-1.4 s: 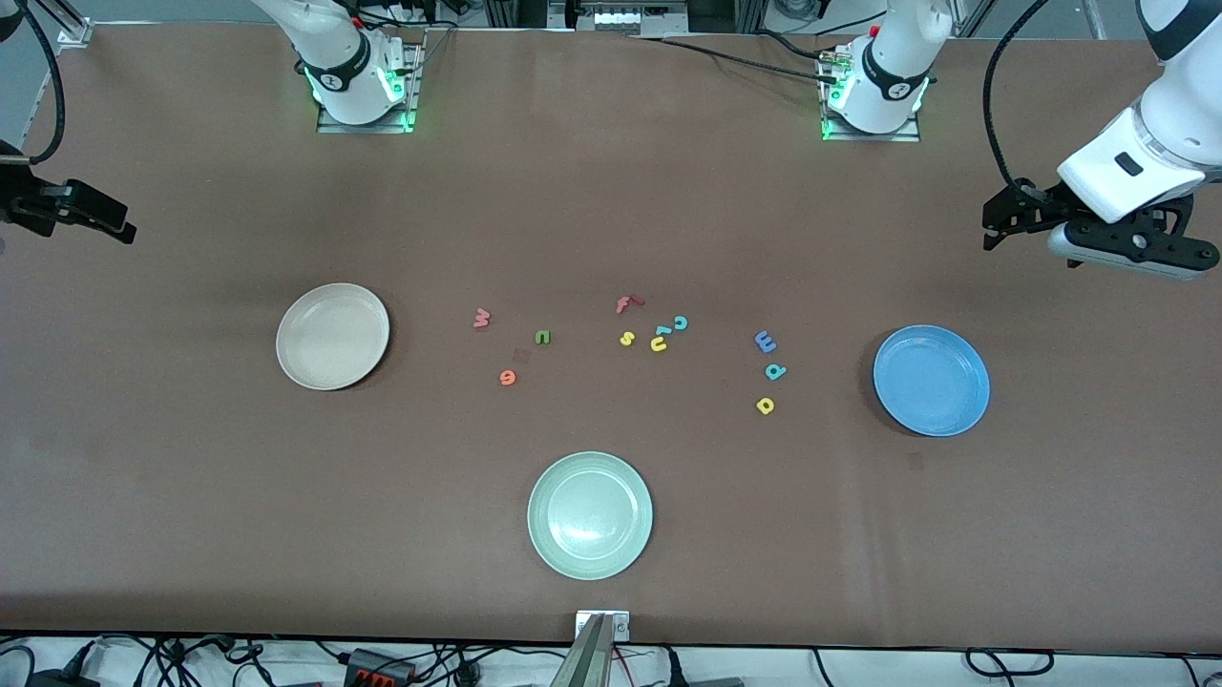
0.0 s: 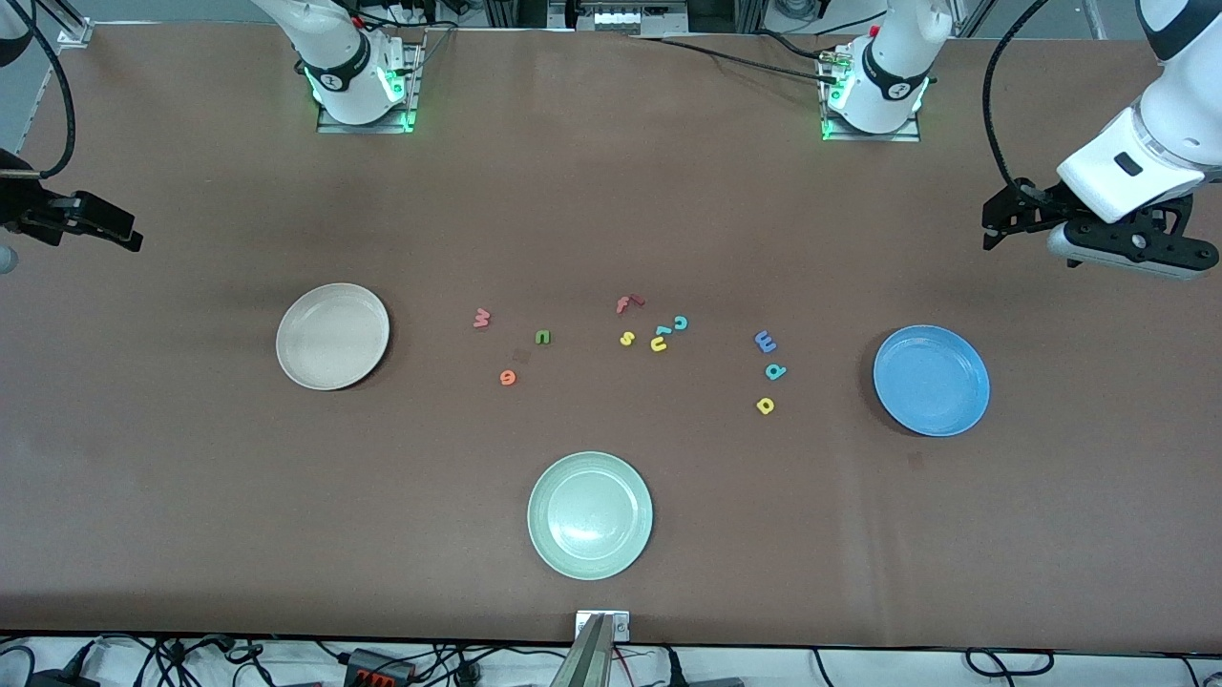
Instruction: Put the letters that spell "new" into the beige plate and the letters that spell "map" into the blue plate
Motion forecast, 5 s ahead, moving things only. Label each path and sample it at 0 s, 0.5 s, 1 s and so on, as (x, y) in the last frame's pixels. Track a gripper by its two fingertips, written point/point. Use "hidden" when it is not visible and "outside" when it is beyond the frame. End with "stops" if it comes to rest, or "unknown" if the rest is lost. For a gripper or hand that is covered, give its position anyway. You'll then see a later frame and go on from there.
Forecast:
robot's left gripper: (987, 245)/(1064, 261) (987, 245)/(1064, 261) (987, 245)/(1064, 259) (984, 245)/(1060, 259) (921, 255)/(986, 272) (792, 320)/(843, 350) (765, 364)/(797, 405) (755, 382)/(785, 422) (759, 397)/(774, 415) (801, 395)/(811, 407) (898, 357)/(911, 367)
robot's right gripper: (63, 239)/(136, 244) (136, 270)/(203, 270) (313, 326)/(372, 319) (399, 333)/(452, 328) (451, 332)/(501, 331) (458, 317)/(500, 318) (464, 318)/(495, 319) (472, 320)/(488, 321) (443, 329)/(457, 330) (313, 330)/(326, 330) (332, 332)/(345, 332)

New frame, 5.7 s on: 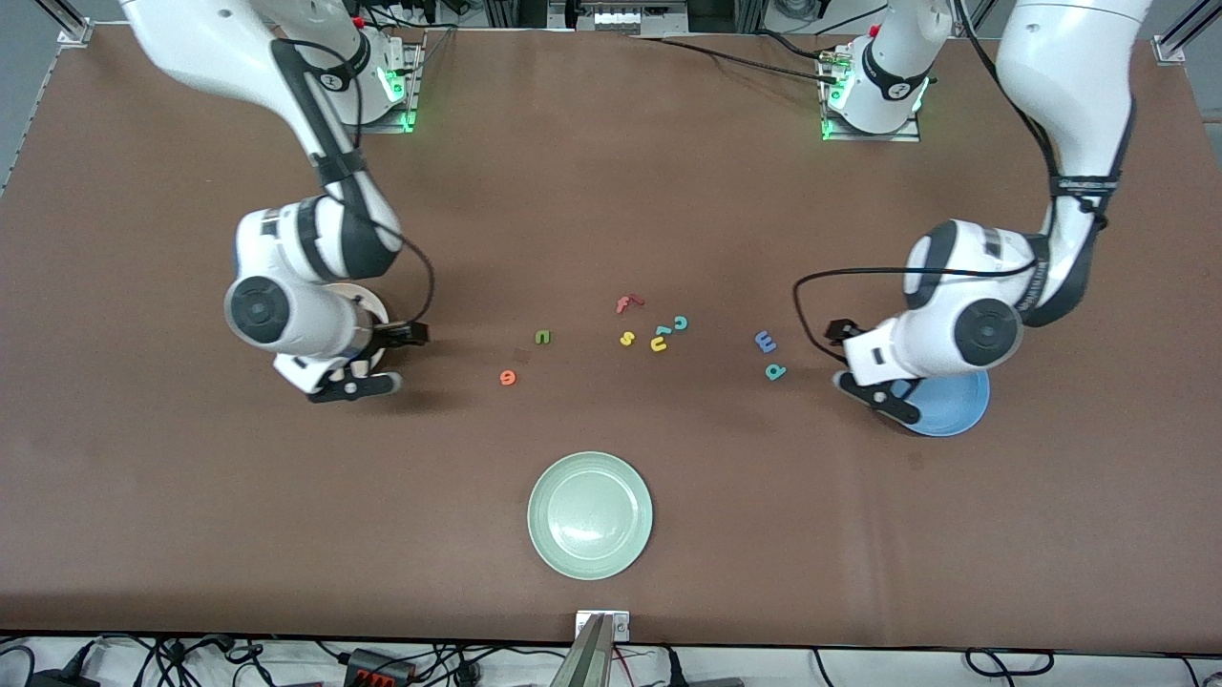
green letter n: (542, 338) hidden hidden hidden hidden hidden hidden hidden hidden hidden (353, 319)
teal letter p: (775, 372) hidden hidden hidden hidden hidden hidden (911, 382) stops
robot's left gripper: (835, 341)/(881, 365) (776, 352)/(820, 379) (761, 364)/(786, 381) (781, 364)/(794, 372) (893, 362)/(908, 370) (905, 371)/(926, 385) (823, 342)/(875, 359) (743, 340)/(791, 327) (752, 342)/(783, 329) (755, 343)/(778, 334) (759, 348)/(777, 341)
robot's right gripper: (367, 348)/(418, 340) (466, 344)/(509, 340) (522, 335)/(561, 334) (530, 334)/(562, 333) (537, 336)/(552, 336) (503, 346)/(518, 347) (383, 330)/(398, 331) (334, 322)/(349, 322) (334, 320)/(359, 320) (346, 349)/(399, 344) (442, 366)/(492, 359)

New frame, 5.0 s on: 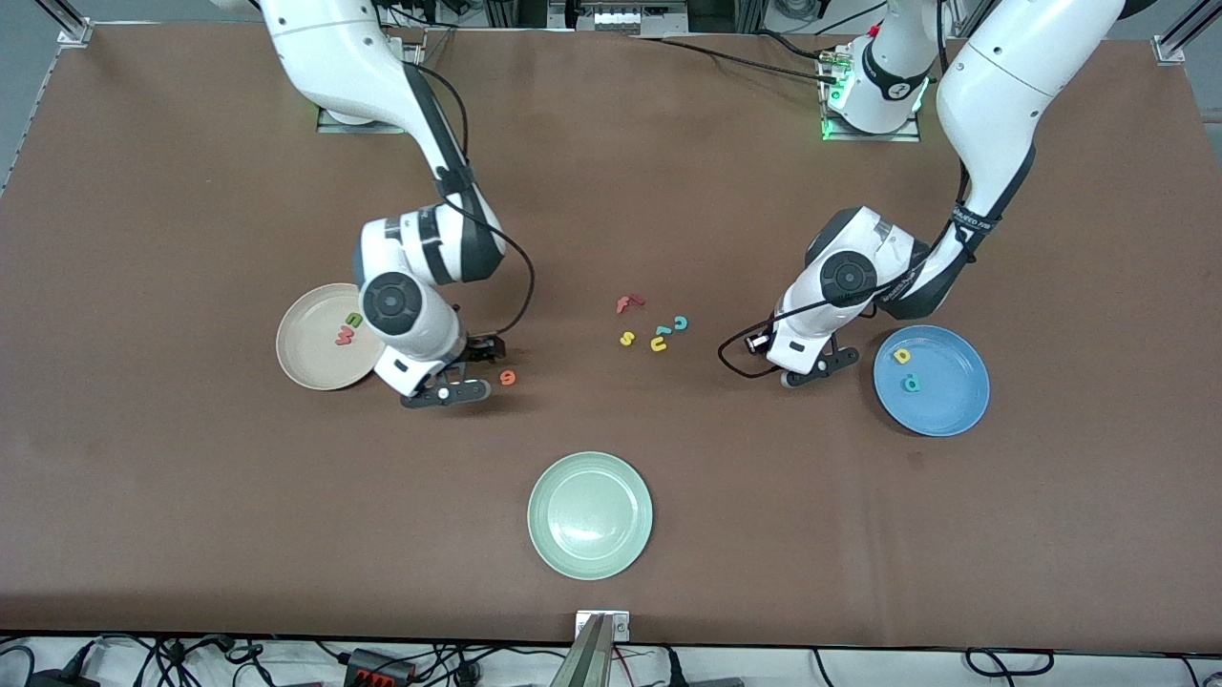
orange letter e: (508, 378) (508, 378) hidden hidden hidden hidden hidden hidden hidden hidden (313, 340)
robot's left gripper: (759, 348)/(778, 340) (764, 347)/(777, 342) (844, 344)/(860, 342) (920, 361)/(936, 364) (918, 368)/(949, 377) (932, 360)/(994, 379) (980, 292)/(1055, 310) (1006, 293)/(1080, 300) (1034, 249)/(1112, 253) (1016, 246)/(1093, 252) (1002, 243)/(1081, 252)
robot's right gripper: (438, 365)/(488, 358) (473, 364)/(518, 365) (485, 374)/(525, 374) (500, 377)/(518, 377) (485, 370)/(500, 370) (362, 341)/(377, 341) (298, 323)/(313, 322) (303, 335)/(318, 334) (284, 335)/(334, 332) (281, 340)/(335, 344) (278, 352)/(335, 357)

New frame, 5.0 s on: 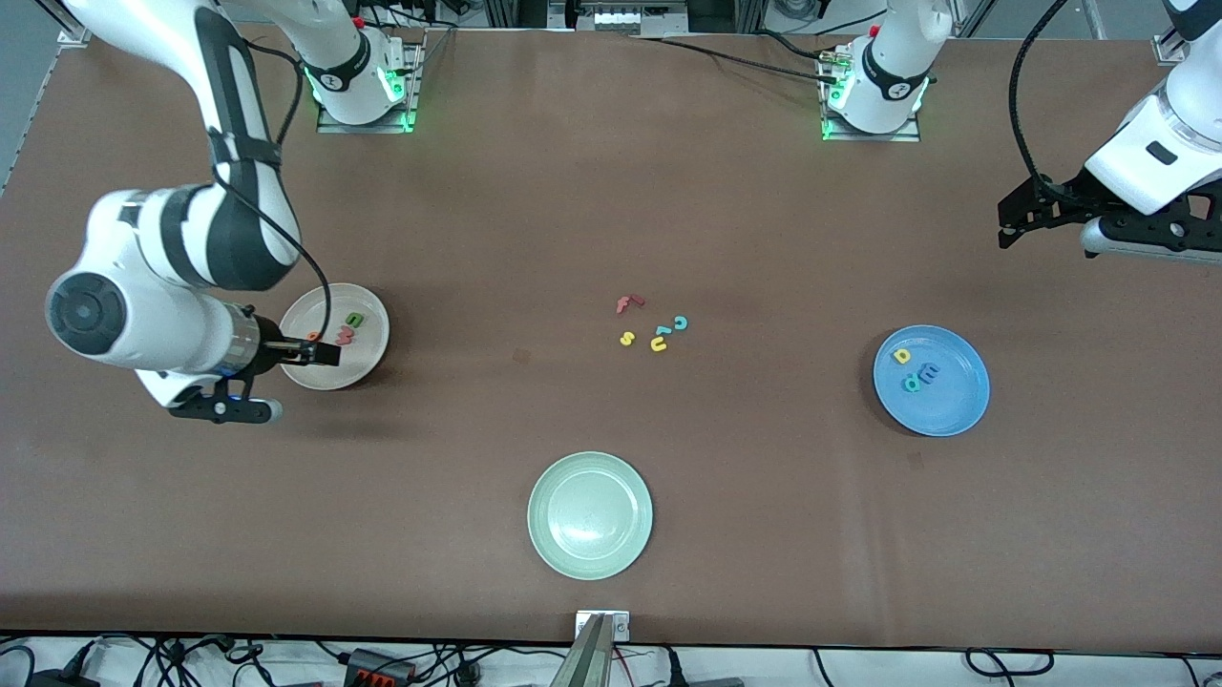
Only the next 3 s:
robot's right gripper: (274, 353)/(331, 358) (118, 315)/(180, 327) (28, 270)/(100, 280) (38, 261)/(111, 269) (43, 233)/(117, 239) (55, 229)/(129, 235) (56, 229)/(130, 234)

